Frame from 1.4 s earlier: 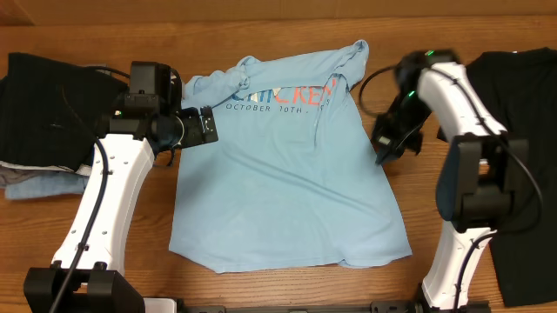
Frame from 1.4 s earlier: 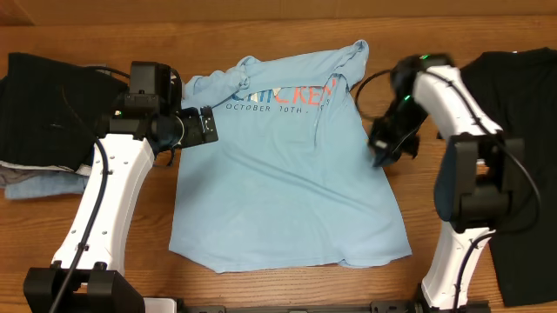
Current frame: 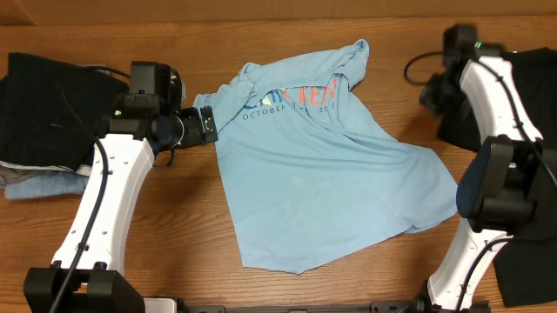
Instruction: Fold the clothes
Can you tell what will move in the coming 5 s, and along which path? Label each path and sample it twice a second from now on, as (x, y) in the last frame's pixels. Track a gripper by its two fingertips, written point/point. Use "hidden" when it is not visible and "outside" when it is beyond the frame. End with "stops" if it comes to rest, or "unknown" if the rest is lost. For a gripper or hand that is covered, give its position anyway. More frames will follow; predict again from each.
light blue printed t-shirt: (317, 163) (317, 163) (317, 163) (327, 155) (348, 146) stops
robot's left gripper: (172, 138)/(213, 128) (172, 138)/(213, 128) (172, 138)/(213, 128) (172, 138)/(213, 128) (172, 138)/(213, 128) (172, 138)/(213, 128) (172, 137)/(213, 127) (214, 117)/(233, 119) (245, 128)/(265, 137) stops
robot's right gripper: (441, 108)/(441, 108) (384, 116)/(384, 116) (362, 190)/(362, 190) (395, 174)/(395, 174) (431, 103)/(431, 103) (379, 65)/(379, 65) (365, 87)/(401, 106) (398, 82)/(432, 105) stops

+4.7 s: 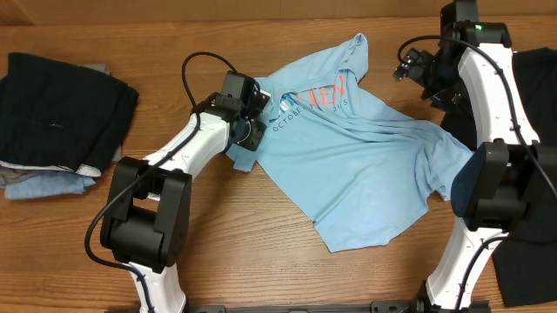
robot's left gripper: (246, 130)/(256, 135) (247, 130)/(258, 135) (249, 130)/(257, 133) (252, 132)/(254, 134) (240, 89)/(240, 89) (128, 86)/(162, 83) (162, 96)/(199, 90) (183, 122)/(212, 119) (190, 137)/(221, 134) (188, 133)/(220, 130) (183, 134)/(215, 131)
robot's right gripper: (398, 81)/(432, 104) (398, 81)/(432, 104) (398, 81)/(432, 104) (398, 81)/(432, 104) (398, 81)/(432, 104) (398, 81)/(432, 104) (398, 80)/(432, 102) (397, 116)/(397, 117) (351, 176)/(351, 176) (361, 234)/(361, 234) (349, 204)/(349, 204)

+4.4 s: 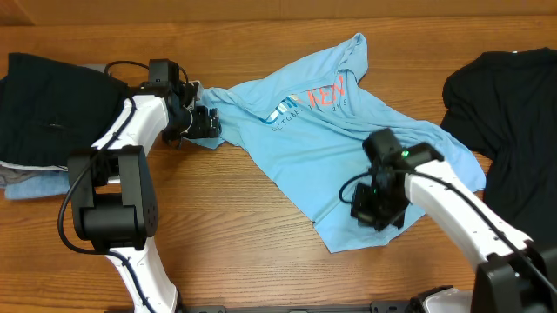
light blue printed t-shirt: (340, 143) (340, 143) (340, 145) (339, 147) (338, 150) (332, 153) (318, 163) (314, 166) stops
robot's left gripper: (188, 133)/(220, 129) (184, 134)/(216, 131) (179, 129)/(215, 127) (179, 130)/(206, 129) (180, 140)/(191, 139) (182, 182)/(184, 181) (190, 219)/(193, 218) (161, 232)/(180, 227) (194, 104)/(231, 99) (277, 85)/(311, 97) (282, 89)/(310, 97)
robot's right gripper: (359, 220)/(359, 220) (350, 204)/(350, 204) (349, 212)/(349, 212) (351, 238)/(351, 238) (374, 247)/(374, 247) (403, 227)/(403, 227) (407, 220)/(407, 220) (414, 205)/(417, 208) (404, 181)/(435, 210) stops

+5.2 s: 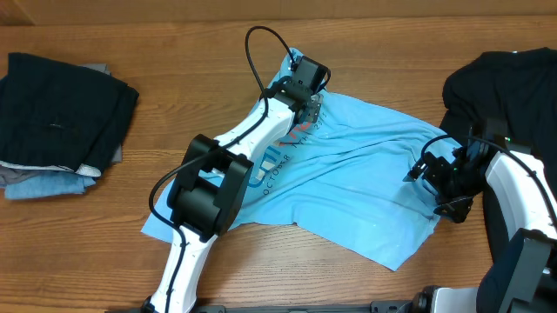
light blue printed t-shirt: (313, 166) (313, 166) (313, 166) (310, 164) (307, 163) (306, 163) (306, 163) (306, 163) (302, 162) (294, 161) (291, 160)
robot's left gripper: (281, 95)/(308, 102) (286, 98)/(302, 102) (290, 100)/(290, 100) (217, 52)/(232, 56) (174, 104)/(207, 101) (222, 120)/(255, 130) (225, 137)/(254, 149) (235, 147)/(259, 157) (232, 146)/(232, 146) (158, 125)/(168, 125) (170, 84)/(210, 79)

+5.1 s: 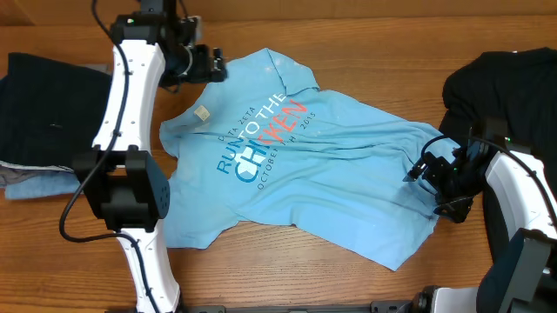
light blue printed t-shirt: (291, 160) (291, 160) (291, 160) (291, 162) (290, 167) (289, 172) stops
robot's left gripper: (191, 80)/(229, 75) (217, 90)/(252, 90) (252, 46)/(289, 55) (243, 80)/(269, 86) (194, 130)/(213, 130) (183, 79)/(221, 81) (214, 108)/(242, 121) (229, 109)/(253, 123) (231, 106)/(254, 120) (233, 113)/(252, 124) (227, 116)/(237, 122)
robot's right gripper: (404, 181)/(435, 210) (406, 172)/(436, 201) (408, 158)/(436, 186) stops

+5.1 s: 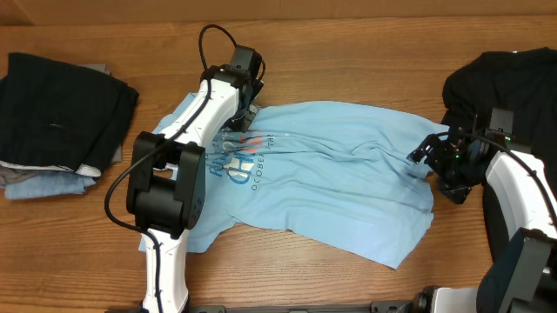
robot's left gripper: (229, 117)/(233, 120) (231, 79)/(233, 80) (197, 48)/(209, 50) (219, 69)/(242, 86) (233, 72)/(247, 84) (240, 75)/(249, 82) (235, 60)/(236, 61) (224, 42)/(228, 43) (214, 59)/(227, 63) (231, 77)/(237, 80) (229, 66)/(235, 69)

